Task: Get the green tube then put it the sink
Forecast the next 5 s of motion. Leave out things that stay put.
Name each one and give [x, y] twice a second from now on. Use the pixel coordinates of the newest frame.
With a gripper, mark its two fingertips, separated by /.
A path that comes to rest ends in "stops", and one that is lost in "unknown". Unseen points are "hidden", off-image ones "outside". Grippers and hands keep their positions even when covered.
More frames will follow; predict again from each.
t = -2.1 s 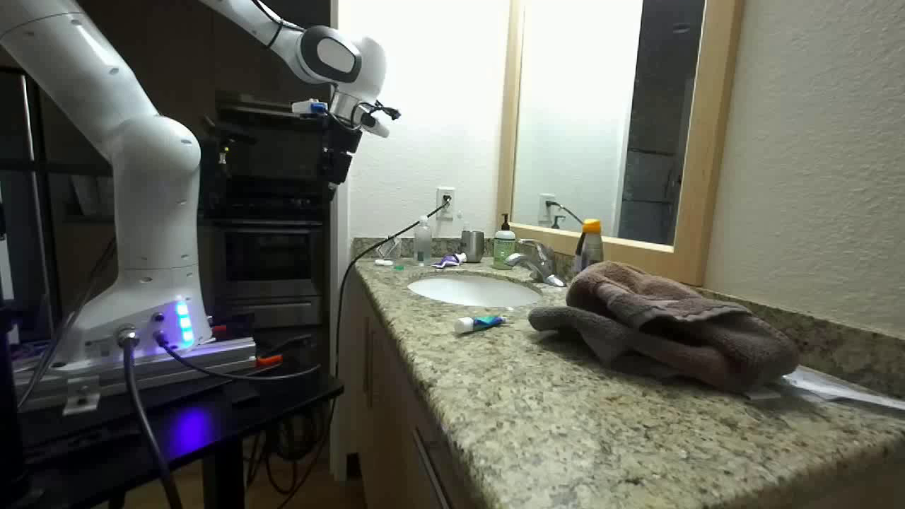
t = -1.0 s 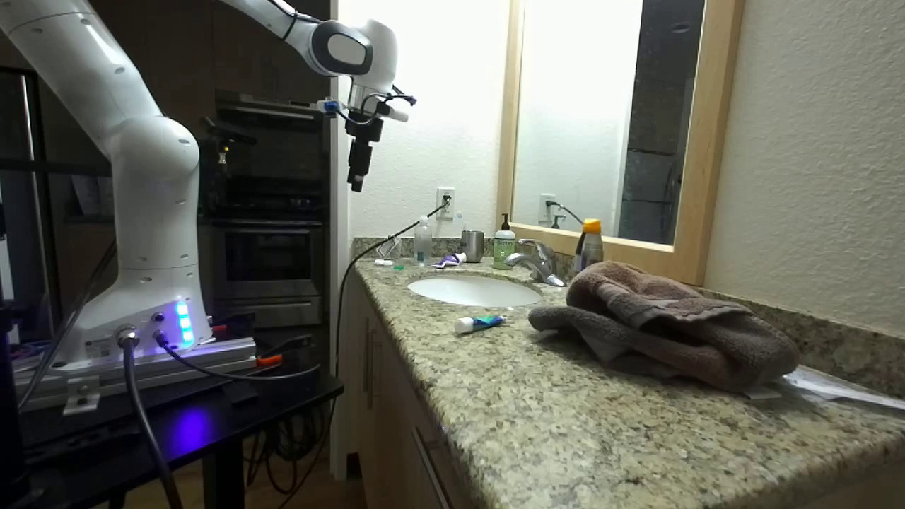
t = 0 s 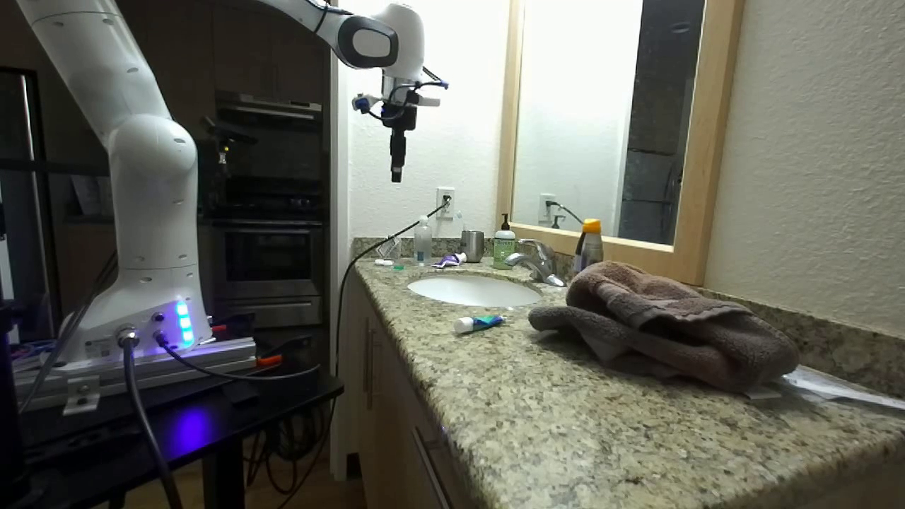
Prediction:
gripper: [398, 182]/[395, 173] [420, 188]/[406, 183] [481, 188]/[466, 185] [504, 209]/[497, 212] [484, 212]/[479, 216] [492, 228]/[474, 233] [522, 256]/[493, 262] [507, 268]/[472, 272] [494, 294]/[451, 296] [514, 298]/[474, 299] [515, 316]/[478, 315]

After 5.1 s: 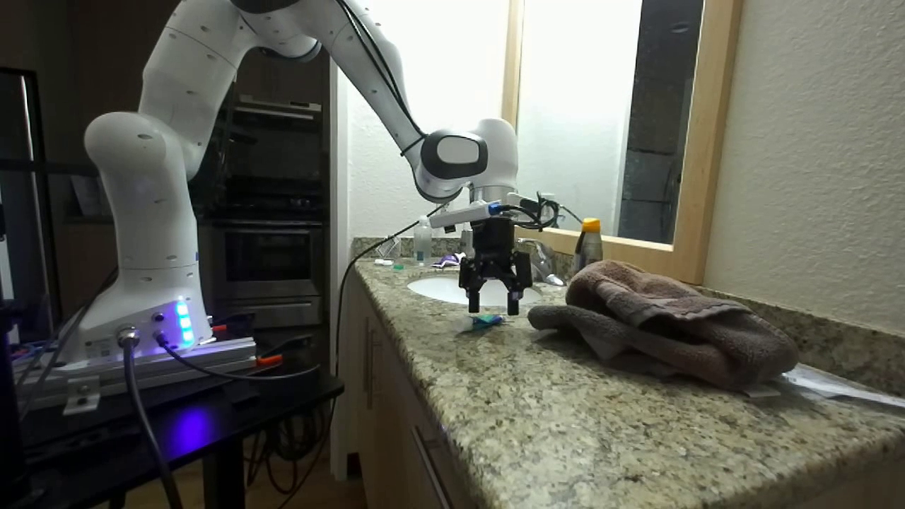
green toothpaste tube with white cap: [479, 324] [479, 324] [479, 324] [473, 323] [472, 317] [474, 266] [476, 200] [465, 193] [456, 197] [467, 212] [471, 222]
gripper: [513, 316]/[476, 314] [506, 314]/[469, 312] [502, 323]/[467, 318] [487, 324]/[467, 320] [478, 324]/[470, 322] [497, 271]/[494, 271] [483, 199]/[480, 200] [467, 167]/[465, 168] [458, 198]/[455, 199] [472, 208]/[470, 209] [475, 209]/[467, 211]

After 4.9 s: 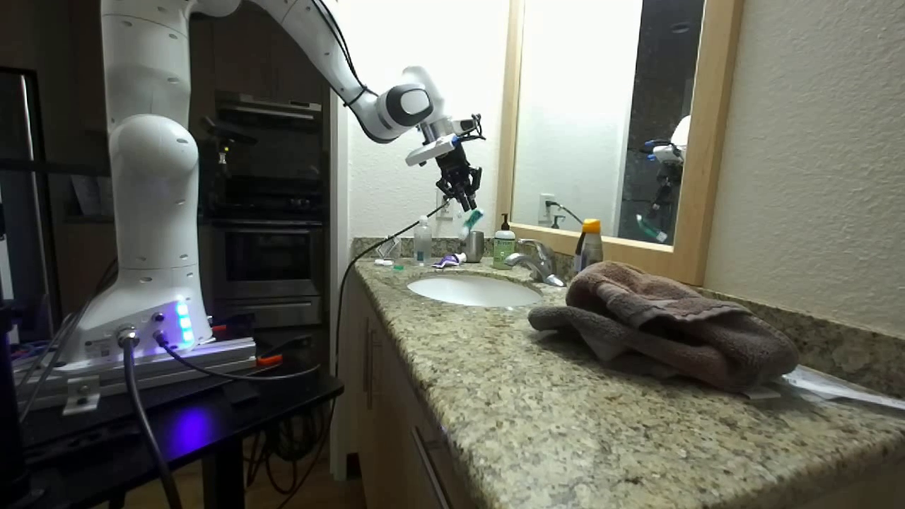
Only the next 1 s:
gripper: [474, 209]/[468, 210] [481, 217]/[460, 223] [497, 198]/[471, 209]

